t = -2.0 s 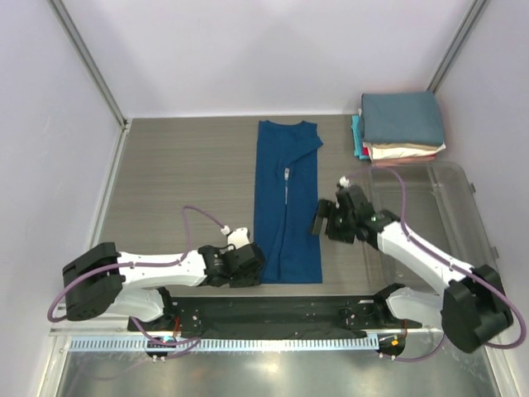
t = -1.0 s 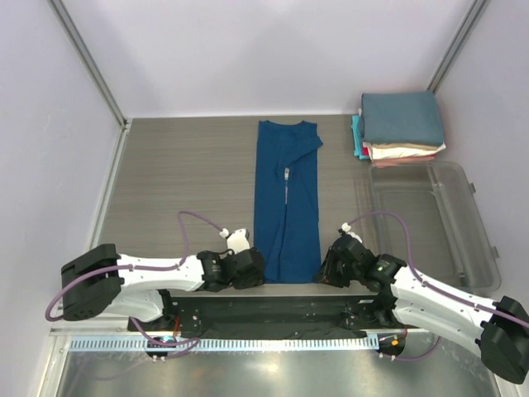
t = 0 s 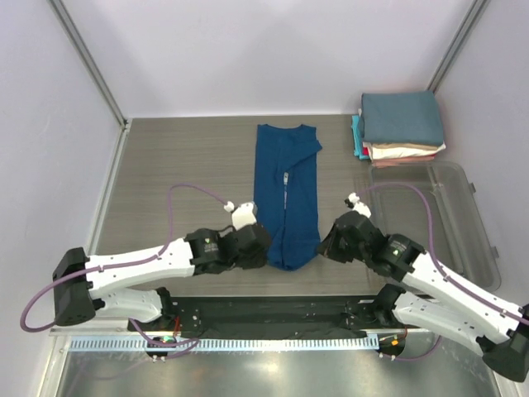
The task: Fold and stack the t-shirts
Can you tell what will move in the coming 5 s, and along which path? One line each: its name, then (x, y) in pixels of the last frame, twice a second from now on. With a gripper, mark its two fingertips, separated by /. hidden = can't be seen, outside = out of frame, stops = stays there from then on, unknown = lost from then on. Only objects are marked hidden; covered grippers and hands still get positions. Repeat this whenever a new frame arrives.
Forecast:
dark blue t-shirt: (286, 197) (286, 179) (287, 177) (286, 176) (286, 175) (286, 175) (286, 175) (286, 175) (286, 175) (285, 181) (286, 207)
robot's left gripper: (266, 256)/(266, 256) (259, 206)/(259, 206) (261, 183)/(261, 183) (259, 183)/(259, 183) (254, 158)/(264, 156) (234, 187)/(247, 184) (236, 230)/(247, 225) (247, 222)/(257, 216) (254, 221)/(259, 219) (256, 226)/(256, 226) (257, 244)/(257, 244)
robot's right gripper: (318, 249)/(318, 250) (324, 199)/(325, 199) (321, 184)/(321, 184) (315, 180)/(315, 180) (308, 164)/(325, 169) (314, 192)/(331, 198) (310, 223)/(322, 228) (308, 217)/(316, 220) (311, 219)/(314, 220) (315, 223)/(315, 223) (331, 230)/(331, 230)

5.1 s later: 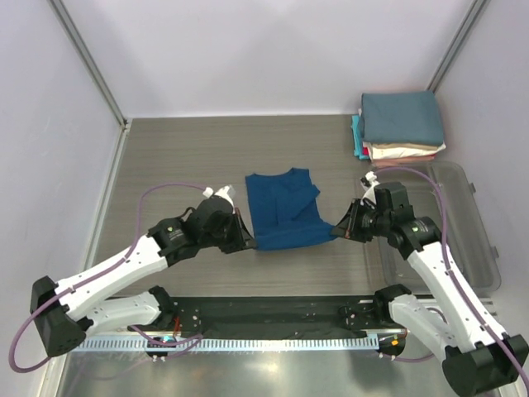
dark blue t-shirt: (286, 211) (288, 209) (287, 209) (286, 206) (285, 204) (282, 204) (278, 206) (277, 207) (276, 207) (277, 204) (302, 171)
robot's left gripper: (256, 243)/(256, 243) (251, 218)/(251, 218) (247, 198)/(247, 198) (247, 185)/(247, 185) (235, 175)/(247, 170) (214, 192)/(232, 185) (198, 205)/(218, 200) (181, 223)/(202, 220) (178, 224)/(198, 221) (176, 222)/(196, 219) (161, 222)/(185, 216)
robot's right gripper: (333, 232)/(333, 232) (332, 208)/(332, 208) (322, 187)/(323, 187) (316, 176)/(316, 176) (307, 164)/(329, 172) (308, 204)/(326, 214) (286, 225)/(306, 231) (306, 200)/(326, 209) (295, 185)/(309, 194) (295, 198)/(295, 199) (311, 148)/(312, 149)

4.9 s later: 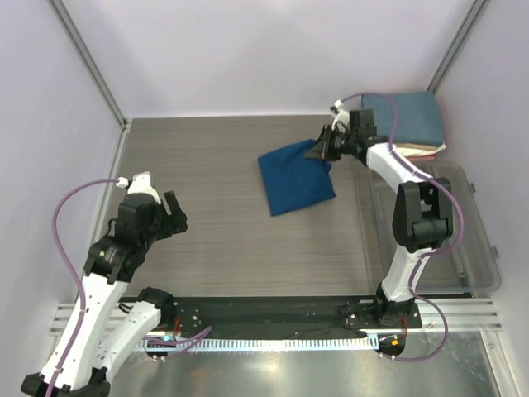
dark blue t-shirt: (296, 177) (346, 127) (370, 112) (381, 106) (388, 111) (397, 105) (401, 106) (402, 113) stops
robot's right gripper: (306, 157)/(307, 157) (347, 108)/(349, 108) (376, 92)/(377, 92) (391, 85)/(392, 85) (399, 91)/(401, 91) (416, 84)/(417, 84) (420, 84)/(420, 84) (430, 79)/(458, 82) (432, 49)/(462, 60) (319, 138)/(345, 143) (308, 217)/(332, 219)

